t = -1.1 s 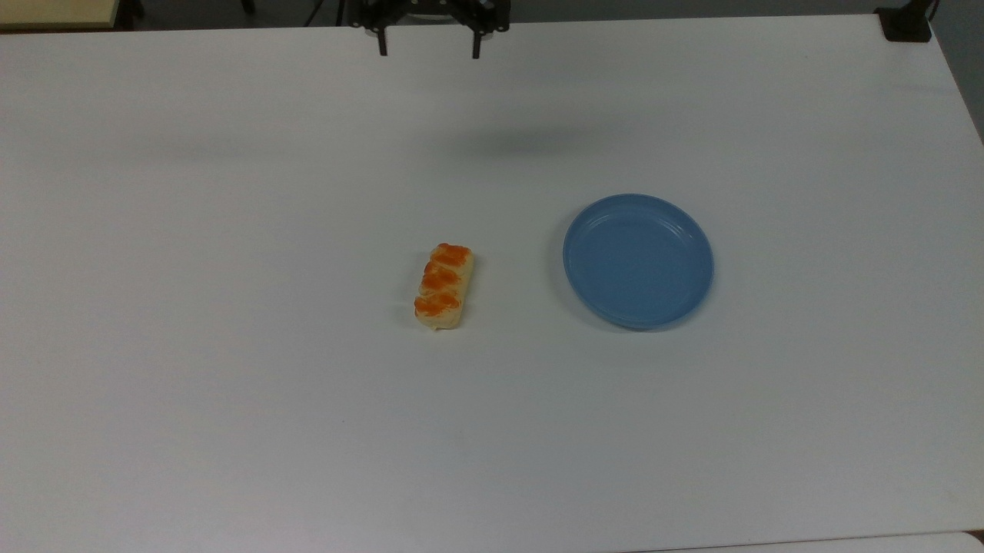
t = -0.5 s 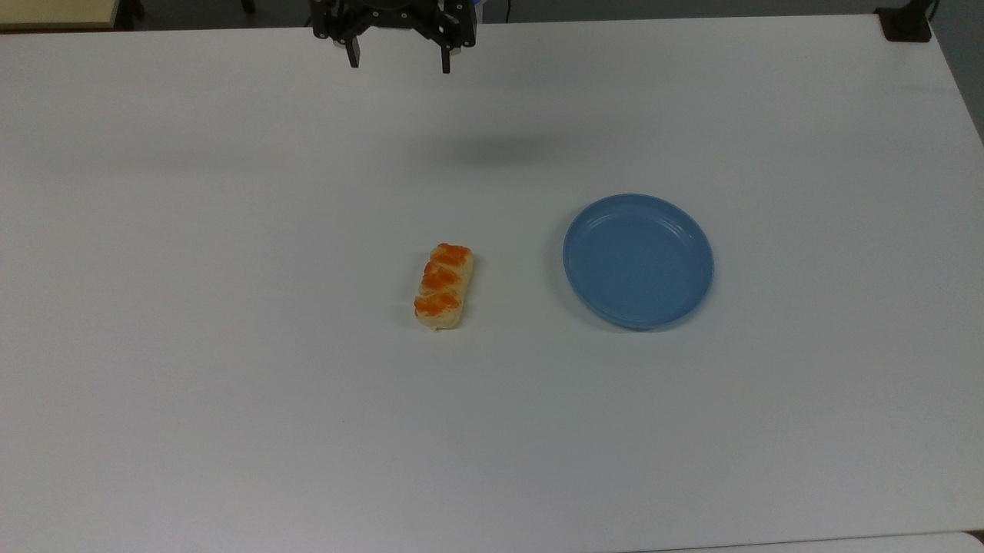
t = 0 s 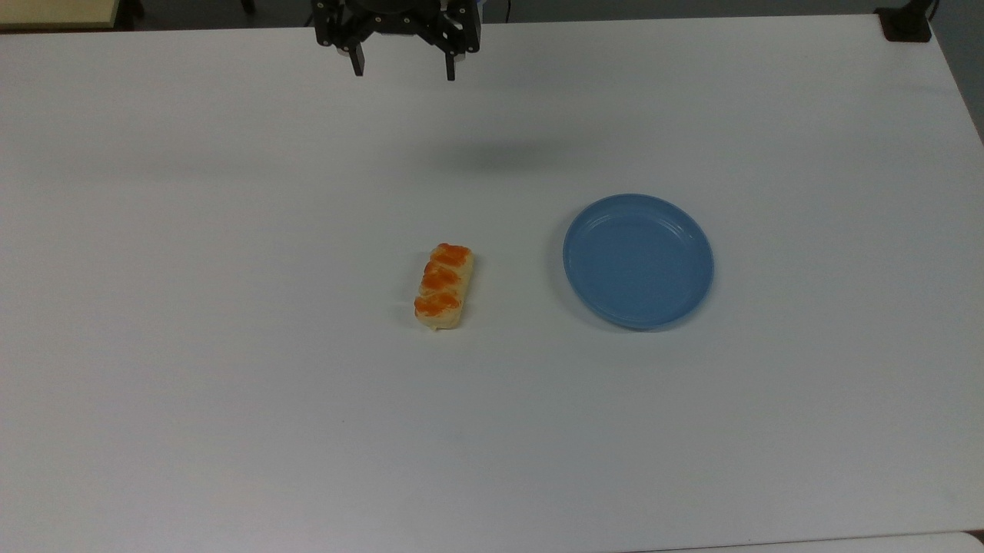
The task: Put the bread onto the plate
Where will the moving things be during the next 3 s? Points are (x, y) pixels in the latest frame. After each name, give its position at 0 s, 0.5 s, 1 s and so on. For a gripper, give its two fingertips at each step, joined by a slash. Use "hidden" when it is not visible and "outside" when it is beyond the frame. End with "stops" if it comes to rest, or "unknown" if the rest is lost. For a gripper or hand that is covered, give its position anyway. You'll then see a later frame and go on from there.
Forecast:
toasted bread: (444, 286) (444, 286) (444, 286) (446, 288) (479, 280) (560, 254) (615, 249)
gripper: (366, 77)/(448, 79) (372, 141)/(450, 148) (413, 249)/(481, 260) (432, 290)/(493, 304) (451, 292)/(464, 294) (546, 255)/(562, 256) (611, 241)/(643, 244)

